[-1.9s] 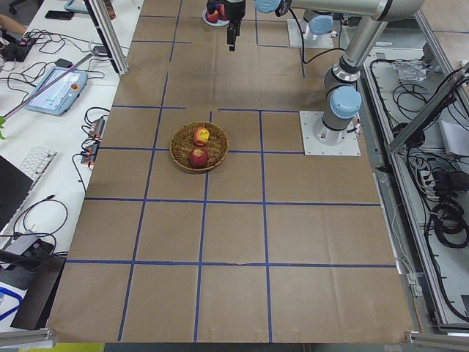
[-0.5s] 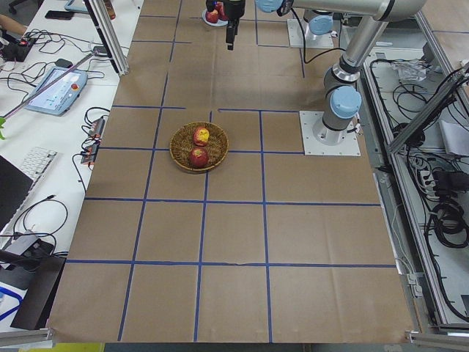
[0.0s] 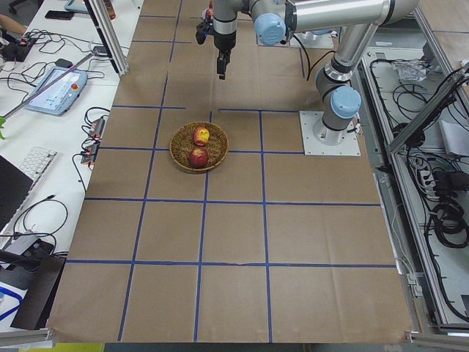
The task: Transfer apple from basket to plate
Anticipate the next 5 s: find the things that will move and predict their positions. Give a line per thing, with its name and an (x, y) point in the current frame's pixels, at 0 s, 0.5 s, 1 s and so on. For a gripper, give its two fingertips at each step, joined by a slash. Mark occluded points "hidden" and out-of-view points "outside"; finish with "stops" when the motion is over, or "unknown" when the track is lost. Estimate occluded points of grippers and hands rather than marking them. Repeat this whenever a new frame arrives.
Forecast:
red-yellow apple: (201, 136) (201, 136) (201, 136) (201, 136) (201, 135) (200, 128) (202, 117) (208, 91) (213, 67) stops
robot's left gripper: (223, 78)/(227, 63) (213, 111)/(218, 96) (201, 129)/(207, 114) (196, 137)/(203, 122) (199, 143)/(205, 128) (201, 142)/(204, 132) (199, 119)/(201, 110) (208, 85)/(207, 77) (214, 73)/(213, 65) (216, 73)/(216, 65) (217, 74)/(217, 67)

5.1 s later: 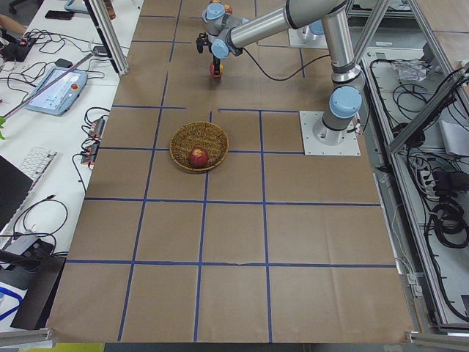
red-yellow apple: (215, 70) (215, 70) (215, 70) (215, 70) (215, 70) (215, 70) (215, 70) (215, 70) (215, 70) (214, 63) (209, 38)
robot's left gripper: (218, 74)/(217, 67) (216, 71)/(216, 60) (214, 58)/(214, 46) (220, 50)/(220, 36) (224, 52)/(224, 38) (229, 51)/(229, 37) stops
robot's right gripper: outside outside outside outside (217, 17)/(218, 7) (214, 46)/(215, 34) (212, 65)/(213, 54) (215, 72)/(216, 61) (216, 76)/(217, 65) (214, 74)/(215, 67) (205, 50)/(206, 44)

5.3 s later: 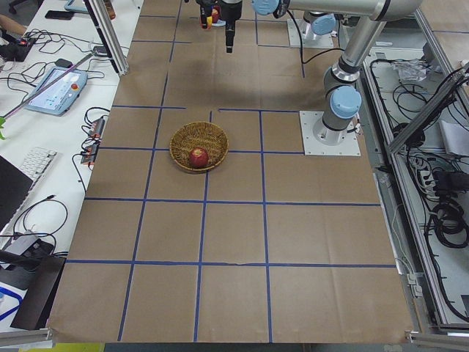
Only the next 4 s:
red-yellow apple: (206, 21) (211, 11) stops
robot's right gripper: (206, 29)/(207, 23) (215, 4)/outside (218, 3)/outside (217, 6)/(216, 1) (218, 6)/outside (218, 4)/outside outside outside outside

